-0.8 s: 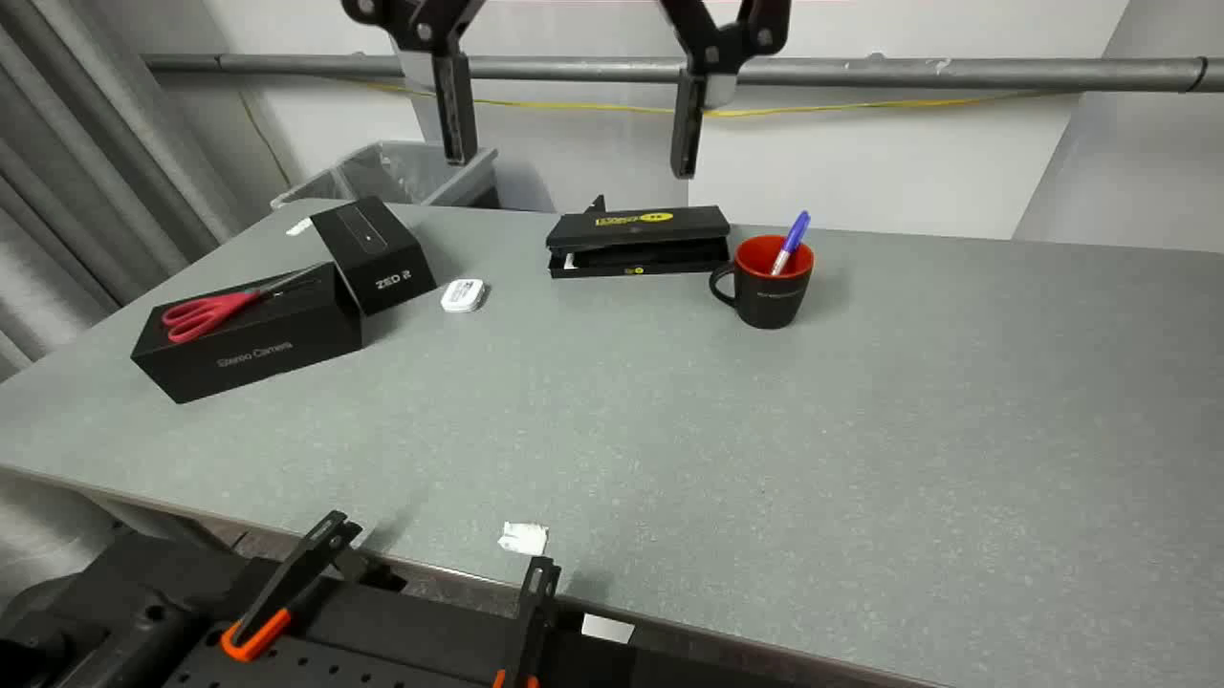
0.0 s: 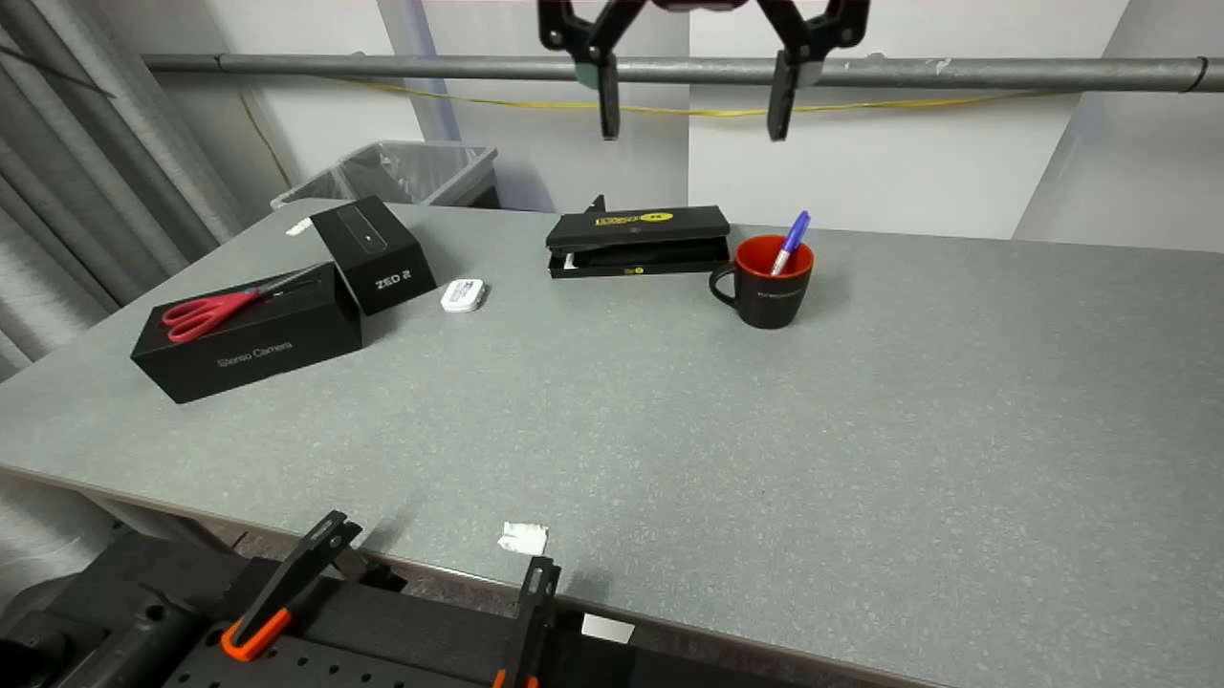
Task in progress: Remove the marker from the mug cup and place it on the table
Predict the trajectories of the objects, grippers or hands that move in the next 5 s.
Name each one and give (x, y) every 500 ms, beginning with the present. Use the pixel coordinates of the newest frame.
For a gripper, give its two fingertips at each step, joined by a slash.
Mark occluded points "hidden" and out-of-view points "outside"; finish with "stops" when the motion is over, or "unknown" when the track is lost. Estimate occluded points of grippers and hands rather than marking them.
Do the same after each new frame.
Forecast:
blue-capped marker: (780, 260) (780, 260) (780, 260) (780, 260) (780, 260) (781, 258) (783, 251) (786, 245) (735, 209) (672, 234) (639, 329)
robot gripper: (610, 138)/(777, 138) (659, 137)/(809, 142) (708, 136)/(841, 147) (709, 180)/(804, 197) (739, 205)/(818, 224) (768, 211)/(835, 229) (781, 207)/(822, 218) (795, 203)/(808, 207) (748, 160)/(761, 163) (680, 182)/(696, 186) (638, 281)/(654, 284)

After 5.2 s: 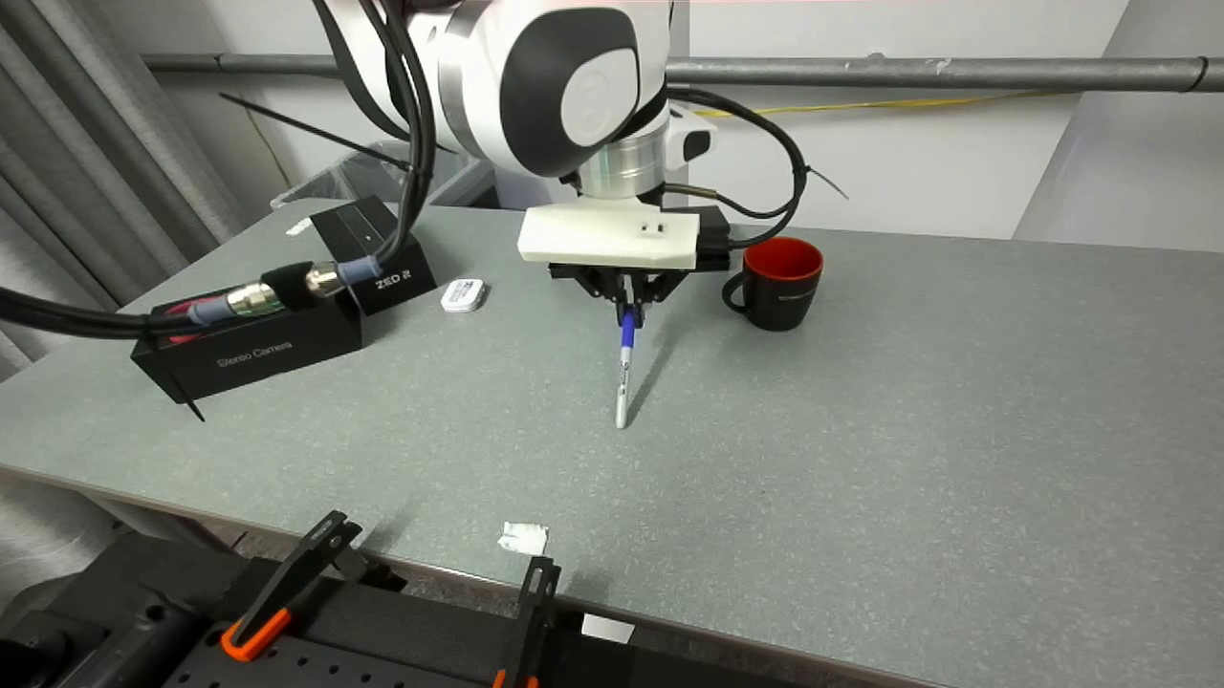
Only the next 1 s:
robot gripper: (622, 321)/(637, 323) (607, 319)/(661, 321) (591, 310)/(673, 313)

